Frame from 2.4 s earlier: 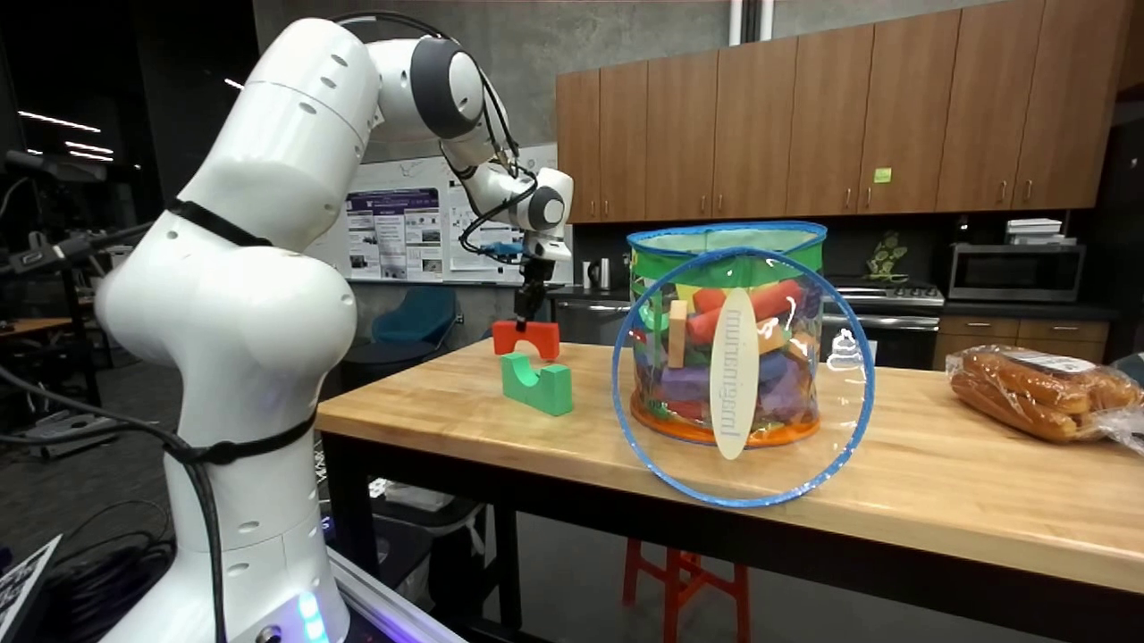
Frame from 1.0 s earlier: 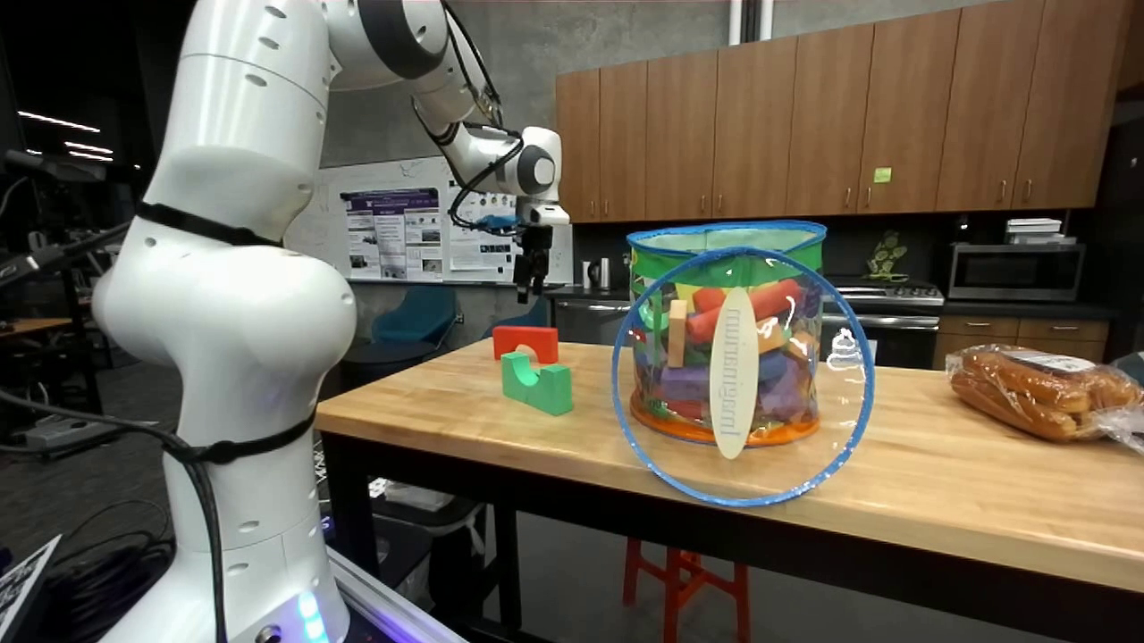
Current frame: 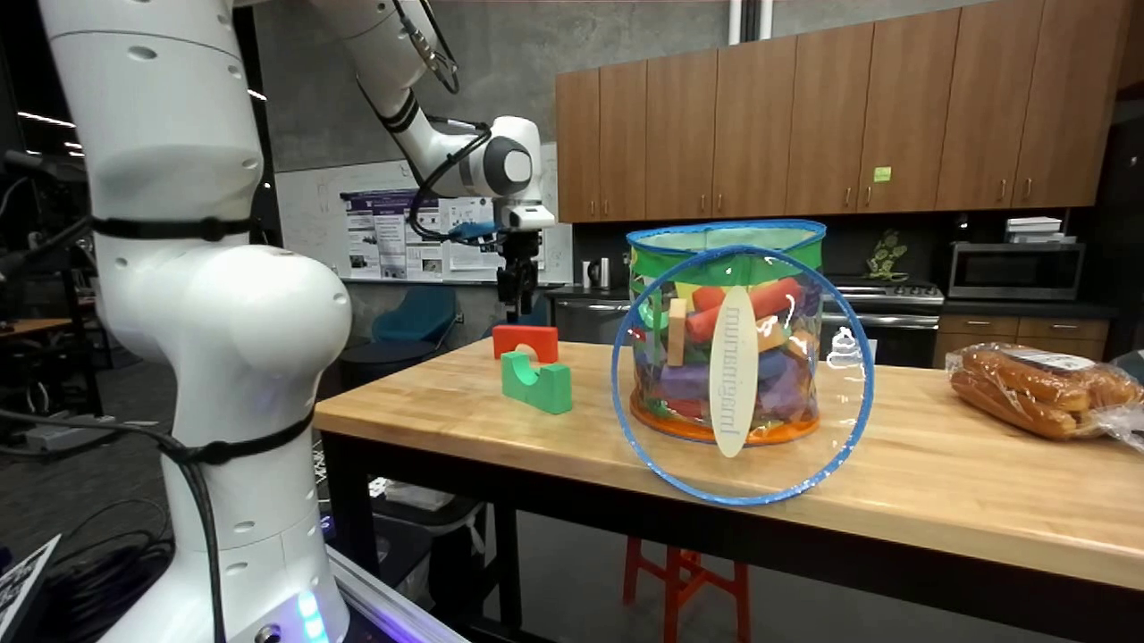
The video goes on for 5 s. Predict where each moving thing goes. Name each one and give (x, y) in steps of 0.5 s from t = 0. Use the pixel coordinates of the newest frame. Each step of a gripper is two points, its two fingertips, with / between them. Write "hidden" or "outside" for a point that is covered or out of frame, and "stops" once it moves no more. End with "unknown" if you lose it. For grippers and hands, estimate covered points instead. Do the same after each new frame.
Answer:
green arch block: (536, 386) (536, 386) (536, 386) (535, 384) (525, 384) (512, 397) stops
gripper: (513, 324)/(526, 315) (511, 340)/(515, 338) (511, 347)/(512, 347) (509, 354)/(509, 354) (491, 358)/(491, 358) (467, 377)/(468, 377) (466, 376)/(466, 376) (480, 368)/(480, 368) (488, 371)/(488, 371) (485, 378)/(485, 378) (479, 379)/(479, 379)

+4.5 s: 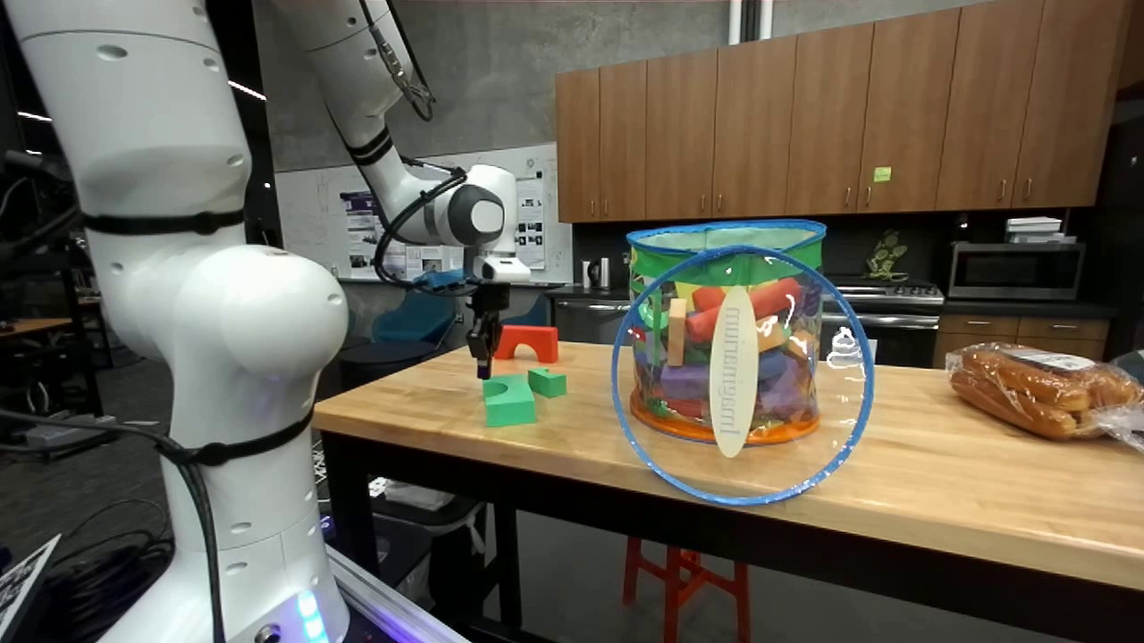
green arch block: (509, 400) (504, 396) (479, 395) (491, 400) (495, 402) (495, 402) (494, 401) (494, 400) (479, 393) (495, 405) (495, 405)
gripper: (484, 379)/(484, 379) (478, 379)/(478, 379) (450, 391)/(450, 390) (445, 394)/(445, 394) (457, 383)/(457, 383) (482, 374)/(483, 374) (486, 373)/(487, 373) (481, 380)/(481, 380) (468, 383)/(468, 383) (452, 399)/(452, 399) (458, 391)/(458, 391)

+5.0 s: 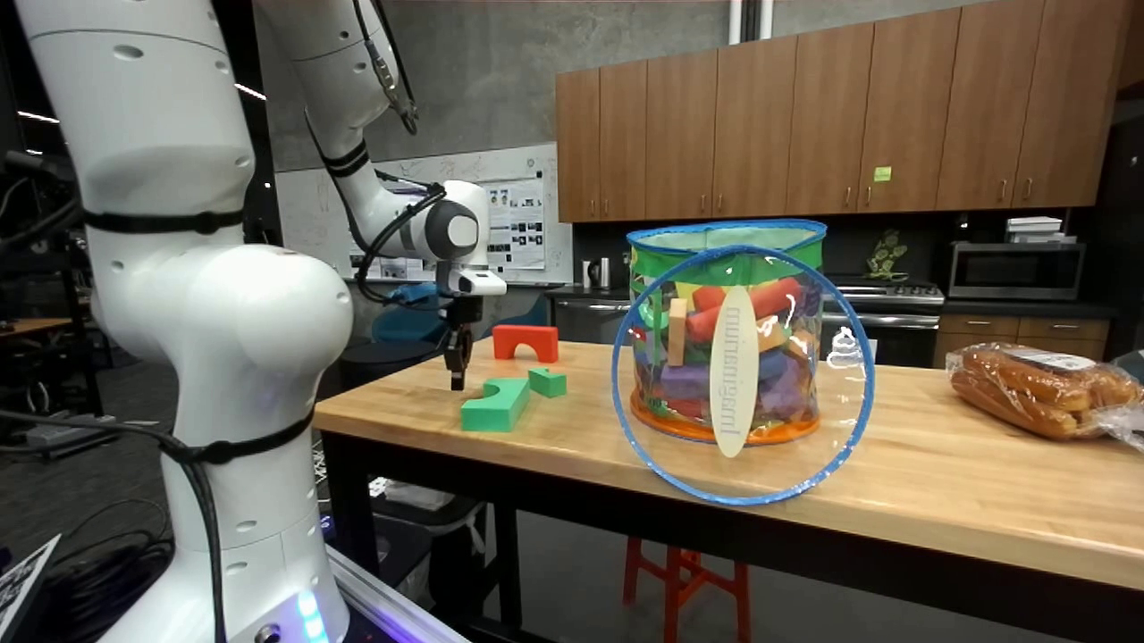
gripper: (458, 391)/(458, 391) (483, 381)/(483, 380) (490, 378)/(490, 378) (488, 381)/(488, 381) (473, 383)/(473, 383) (456, 398)/(456, 398) (463, 393)/(463, 393) (475, 391)/(479, 388) (472, 389)/(487, 375) (478, 381)/(500, 363) (476, 389)/(499, 371)

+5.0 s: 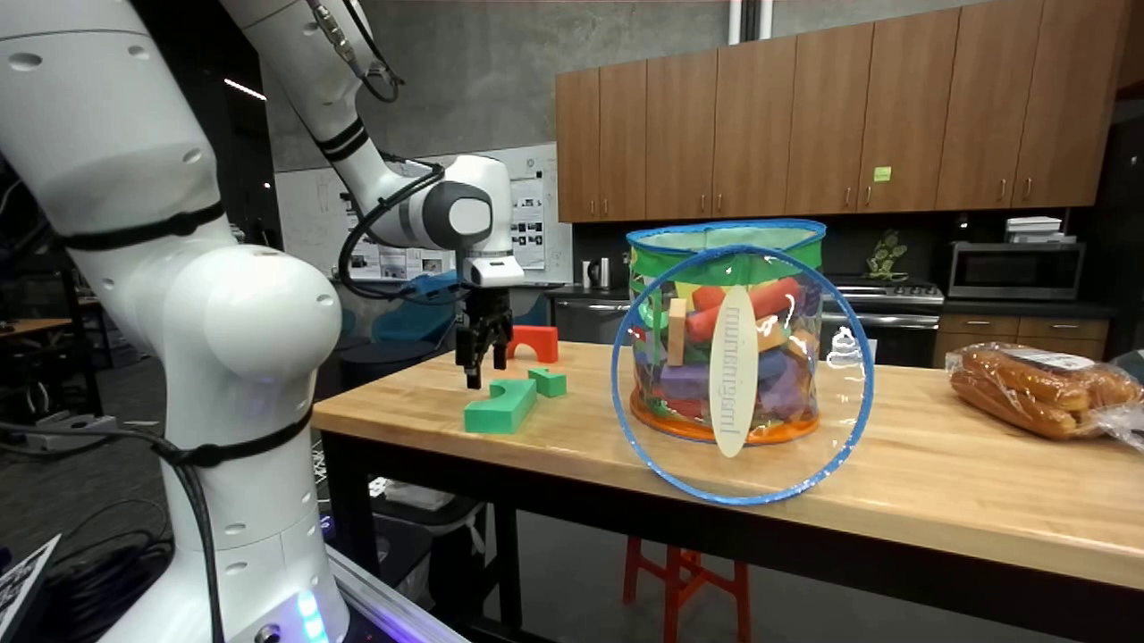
gripper: (476, 389)/(499, 371) (473, 401)/(496, 384) (474, 402)/(497, 386) (480, 404)/(504, 390) (493, 396)/(512, 378) (509, 386)/(511, 367) (511, 385)/(493, 369) (537, 382)/(498, 374) (555, 388)/(505, 383) (547, 403)/(494, 398) (553, 412)/(506, 407)

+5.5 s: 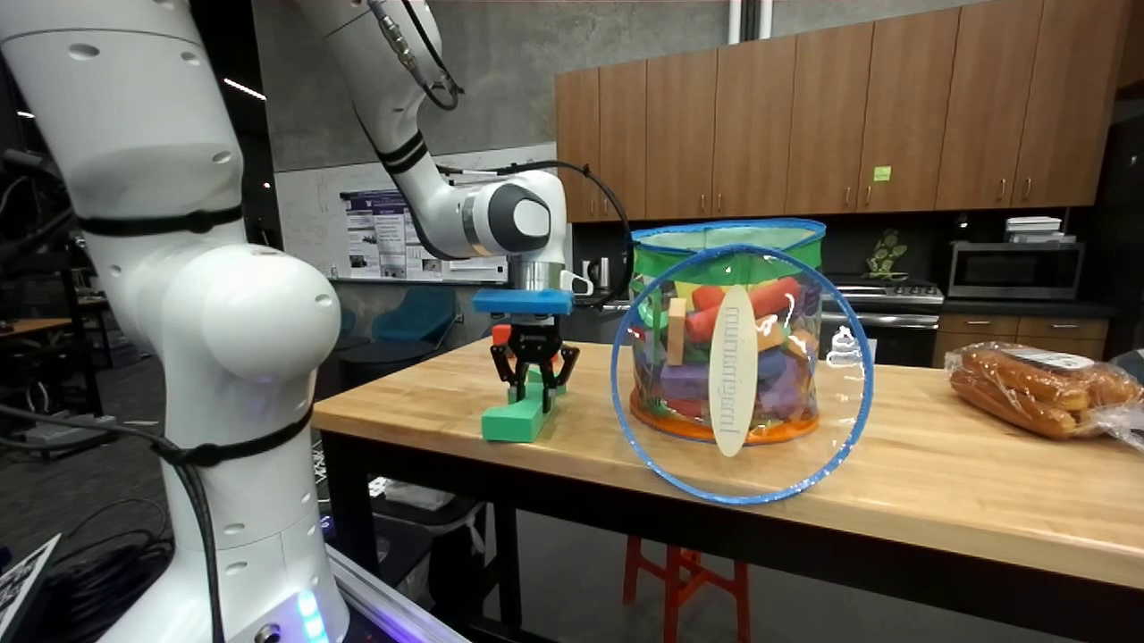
green arch block: (518, 413) (525, 401) (538, 383) (546, 384) (552, 388) (552, 390) (552, 391) (549, 392) (544, 392) stops
gripper: (545, 413)/(523, 412) (548, 396)/(527, 396) (561, 370)/(542, 377) (571, 363)/(556, 374) (571, 371)/(557, 384) (567, 371)/(555, 385) (566, 373)/(555, 388) (562, 373)/(552, 390) (555, 373)/(547, 390) (551, 372)/(544, 390) (546, 371)/(541, 390)

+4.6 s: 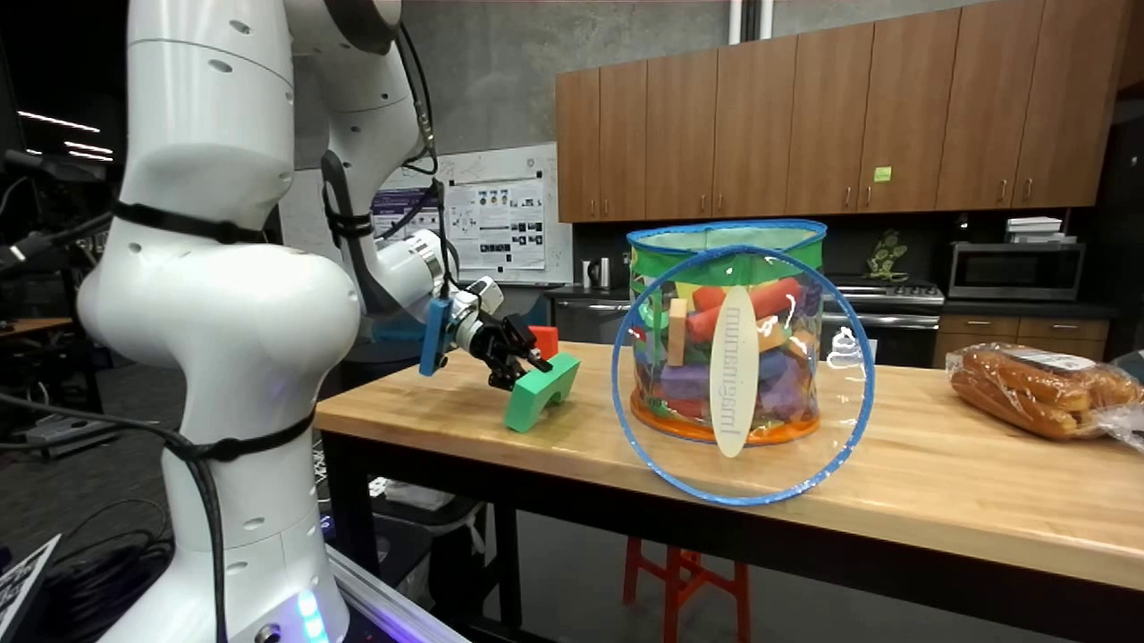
gripper: (550, 372)/(544, 390) (544, 372)/(539, 390) (533, 373)/(526, 401) (527, 361)/(518, 402) (524, 355)/(513, 390) (538, 338)/(518, 363) (541, 355)/(505, 367) (529, 374)/(483, 375) (528, 373)/(478, 372) (530, 378)/(480, 376) (527, 388)/(490, 386)

